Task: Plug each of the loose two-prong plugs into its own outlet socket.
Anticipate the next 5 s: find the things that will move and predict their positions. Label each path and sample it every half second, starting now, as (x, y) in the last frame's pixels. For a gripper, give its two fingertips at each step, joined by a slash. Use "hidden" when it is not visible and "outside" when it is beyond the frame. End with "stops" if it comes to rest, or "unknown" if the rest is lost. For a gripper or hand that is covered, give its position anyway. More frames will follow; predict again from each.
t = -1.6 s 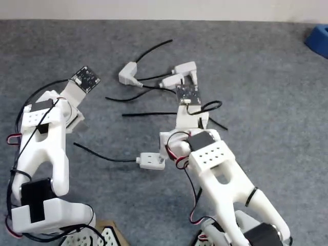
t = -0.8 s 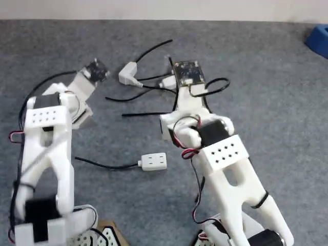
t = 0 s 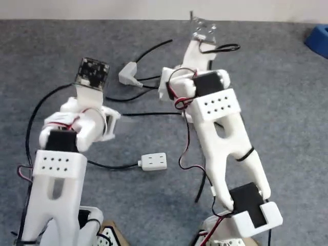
white two-prong plug with black cord: (189, 88) (173, 93) (157, 97) (151, 105) (164, 114) (162, 128) (161, 135) (157, 137) (157, 138) (160, 138) (161, 138)
left gripper: (137, 122)/(109, 110) (149, 127)/(115, 108) (160, 131)/(121, 105) (157, 136)/(120, 108) (141, 128)/(103, 104) (131, 121)/(90, 101) (129, 121)/(88, 100) (127, 121)/(87, 100) stops
right gripper: (184, 105)/(191, 106) (169, 110)/(175, 111) (153, 116)/(159, 117) (147, 120)/(153, 120) (161, 125)/(167, 125) (160, 140)/(167, 139) (160, 146)/(166, 145) (156, 148)/(162, 147) (156, 149)/(162, 148) (159, 149)/(165, 148) (161, 149)/(167, 148)

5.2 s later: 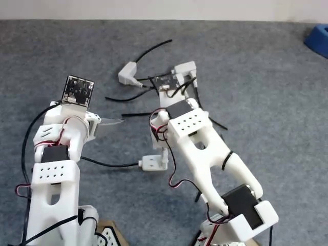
white two-prong plug with black cord: (161, 138) (164, 134) (171, 114) (181, 122) (197, 131) (201, 133) stops
left gripper: (125, 120)/(84, 100) (122, 123)/(84, 102) (116, 128)/(78, 109) (112, 145)/(73, 133) (121, 162)/(79, 157) (127, 164)/(86, 159) (135, 157)/(96, 148) (143, 149)/(105, 137) (183, 127)/(156, 105) (173, 117)/(167, 94) (163, 123)/(166, 97)
right gripper: (161, 149)/(168, 148) (164, 147)/(170, 146) (168, 133)/(174, 133) (177, 137)/(183, 137) (194, 141)/(202, 142) (202, 144)/(213, 145) (224, 150)/(237, 153) (247, 156)/(260, 161) (243, 172)/(255, 177) (242, 174)/(254, 178) (241, 175)/(253, 179)

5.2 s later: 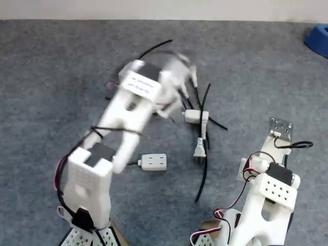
white two-prong plug with black cord: (201, 133) (201, 133) (201, 133) (193, 137) (186, 138) (186, 139) (186, 139) hidden (171, 124) stops
joined white plug and socket with black cords: (192, 126) (192, 126) (192, 126) (185, 125) (178, 125) (178, 125) (178, 123) (180, 112) (190, 67) (198, 64) (205, 71)
left gripper: (174, 122)/(163, 95) (195, 135)/(177, 112) (201, 132)/(183, 112) (193, 142)/(179, 119) (185, 145)/(176, 120) (187, 133)/(176, 112) (183, 133)/(174, 113) (190, 114)/(183, 102) (201, 68)/(193, 60) (164, 33)/(141, 24) (168, 89)/(146, 77)
right gripper: (240, 175)/(253, 179) (242, 175)/(255, 179) (287, 197)/(295, 207) (292, 203)/(299, 213) (295, 206)/(301, 216) (295, 206)/(301, 216) (295, 206)/(301, 216) (295, 206)/(301, 216) (295, 206)/(301, 216) (295, 206)/(301, 216) (293, 204)/(300, 214)

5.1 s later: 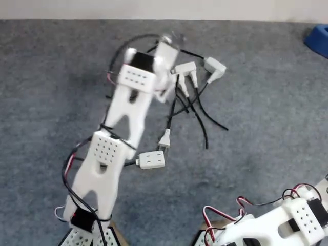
white two-prong plug with black cord: (169, 122) (169, 122) (169, 123) hidden hidden hidden (213, 198) (208, 199) (201, 201) (201, 201) hidden
left gripper: (172, 105)/(151, 92) (174, 128)/(154, 116) (172, 143)/(159, 134) (181, 154)/(174, 147) (199, 166)/(194, 160) (197, 198)/(195, 191) (192, 204)/(192, 190) (175, 168)/(167, 153) (149, 105)/(128, 92) (41, 113)/(18, 113) outside
right gripper: (293, 203)/(299, 213) (293, 203)/(299, 213) (293, 203)/(299, 213) (293, 203)/(299, 213) (293, 203)/(299, 213) (293, 205)/(300, 215) (294, 205)/(300, 215) (280, 192)/(290, 201) (258, 172)/(272, 177) (193, 163)/(204, 155) (185, 210)/(190, 194)

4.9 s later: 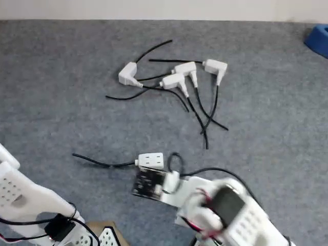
white two-prong plug with black cord: hidden (201, 201) (201, 201) (201, 201) (201, 201) (201, 201) (201, 201) (201, 202) (200, 202) (182, 158) (169, 133)
right gripper: (183, 210)/(190, 195) (189, 207)/(193, 192) (191, 206)/(194, 191) (189, 207)/(194, 192) (186, 197)/(194, 184) (188, 208)/(193, 194) (184, 209)/(189, 195) (187, 204)/(189, 197) (184, 203)/(188, 196) (170, 153)/(178, 148) (158, 124)/(169, 120)

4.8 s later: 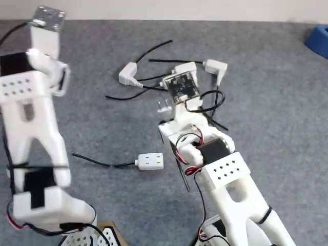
white two-prong plug with black cord: (172, 132) (165, 135) (157, 146) (154, 158) (154, 159) (157, 158) (159, 157) (151, 165) (152, 161) (159, 160) hidden
left gripper: (77, 90)/(44, 85) (129, 122)/(97, 103) (137, 135)/(102, 109) (141, 130)/(101, 101) (139, 129)/(97, 102) (134, 129)/(93, 105) (130, 130)/(88, 109) (131, 125)/(87, 104) (134, 130)/(93, 109) (126, 133)/(84, 110) (106, 129)/(60, 120)
right gripper: (161, 123)/(172, 118) (153, 126)/(164, 121) (146, 139)/(156, 134) (139, 150)/(149, 144) (139, 152)/(149, 145) (143, 152)/(153, 144) (146, 151)/(156, 143) (137, 161)/(147, 153) (138, 156)/(148, 148) (145, 155)/(154, 146) (155, 160)/(161, 152)

